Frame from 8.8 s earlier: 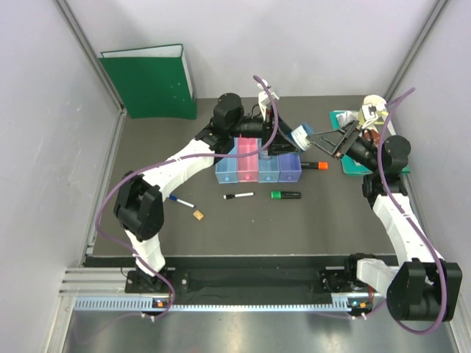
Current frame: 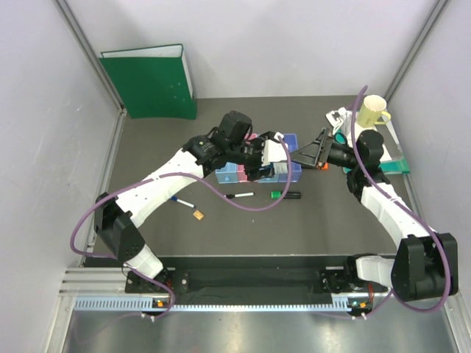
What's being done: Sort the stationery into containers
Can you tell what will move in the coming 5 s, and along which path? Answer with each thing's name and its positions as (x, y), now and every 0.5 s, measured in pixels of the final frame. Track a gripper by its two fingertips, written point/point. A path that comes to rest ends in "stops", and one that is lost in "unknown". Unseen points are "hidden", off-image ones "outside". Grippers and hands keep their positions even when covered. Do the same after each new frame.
blue jar with white label: (277, 170) (277, 171) (276, 172) (276, 173) (276, 172) (277, 161) (278, 150) (279, 139) (262, 125) (239, 143) (224, 144)
robot's left gripper: (273, 154)/(273, 174) (272, 148)/(272, 169) (273, 152)/(271, 173) (275, 161)/(271, 182) (273, 165)/(271, 185) (273, 155)/(274, 175) (274, 142)/(277, 160) (278, 129)/(280, 148) (259, 118)/(265, 135) (230, 132)/(237, 148) (215, 135)/(220, 150)
robot's right gripper: (286, 155)/(288, 157) (283, 166)/(284, 168) (282, 168)/(283, 170) (278, 168)/(280, 170) (277, 170)/(278, 172) (279, 161)/(277, 163) (282, 148)/(278, 150) (283, 137)/(279, 139) (290, 142)/(292, 138) (311, 152)/(331, 141) (322, 166)/(344, 151)

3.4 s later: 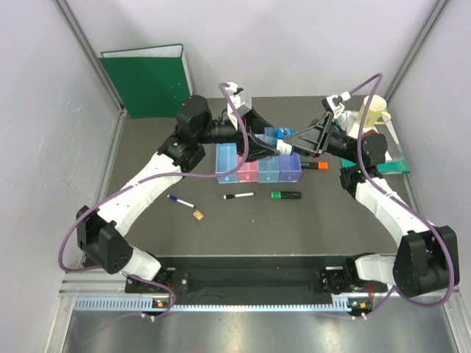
blue jar with white label: (279, 140) (264, 127) (242, 140) (224, 144) (223, 145) (239, 142) hidden hidden hidden hidden (247, 146)
robot's left gripper: (277, 131)/(279, 150) (267, 120)/(271, 137) (236, 123)/(243, 139) (216, 135)/(221, 150) (217, 136)/(222, 151) (244, 133)/(246, 149) (244, 135)/(245, 150) (245, 137)/(245, 153) (245, 135)/(246, 157) (229, 117)/(235, 145) (188, 165)/(191, 189)
robot's right gripper: (283, 139)/(279, 141) (285, 145)/(284, 141) (307, 144)/(325, 134) (322, 165)/(343, 149) (323, 169)/(345, 153) (324, 169)/(346, 153) (325, 170)/(347, 154) (324, 171)/(346, 156) (323, 174)/(344, 159) (325, 184)/(344, 166) (337, 164)/(355, 145)

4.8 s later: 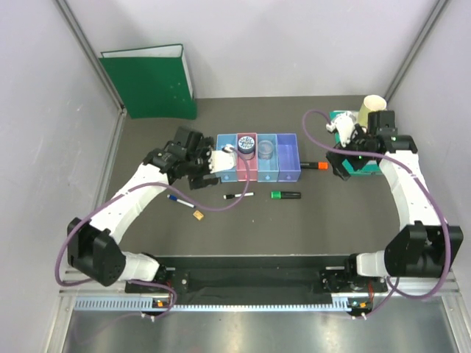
blue-capped white marker: (181, 201) (181, 201) (181, 201) hidden hidden (209, 157) (232, 137) (224, 141) (226, 159) stops
robot's left gripper: (200, 154)/(205, 179) (182, 169)/(182, 192) (183, 182)/(179, 202) (178, 191)/(175, 205) (177, 198)/(177, 198) (209, 157)/(209, 157) (232, 145)/(232, 145) (225, 150)/(225, 150) (221, 157)/(226, 158) (222, 154)/(227, 155) (224, 162)/(227, 166)
robot's right gripper: (335, 172)/(352, 154) (338, 167)/(357, 149) (340, 167)/(360, 148) (339, 168)/(359, 150) (339, 168)/(360, 150) (337, 169)/(359, 152) (337, 175)/(359, 158) (336, 175)/(358, 158) (336, 184)/(349, 164) (325, 177)/(328, 154) (319, 161)/(321, 141)

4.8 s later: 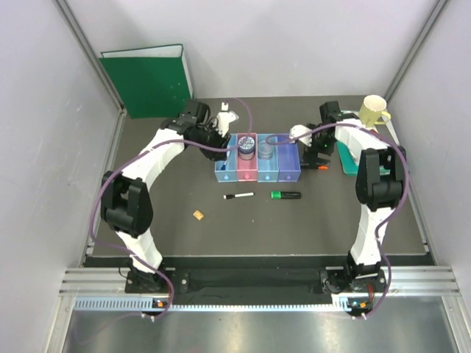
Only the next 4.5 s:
orange-capped black highlighter: (314, 166) (316, 165) (318, 164) (317, 166) (317, 167) (328, 180) (302, 141) (291, 133) (290, 155) (290, 155)
robot's left gripper: (223, 155)/(227, 159) (222, 168)/(224, 173) (224, 176)/(225, 181) (222, 179)/(224, 184) (221, 178)/(223, 182) (218, 181)/(219, 185) (228, 193)/(228, 197) (231, 196)/(231, 199) stops
robot's right gripper: (319, 166)/(321, 144) (321, 169)/(322, 149) (322, 165)/(322, 145) (317, 172)/(317, 158) (315, 168)/(315, 167) (326, 182)/(328, 180) (303, 135)/(306, 133) (288, 133)/(290, 132) (288, 156)/(290, 155) (288, 156)/(291, 155)

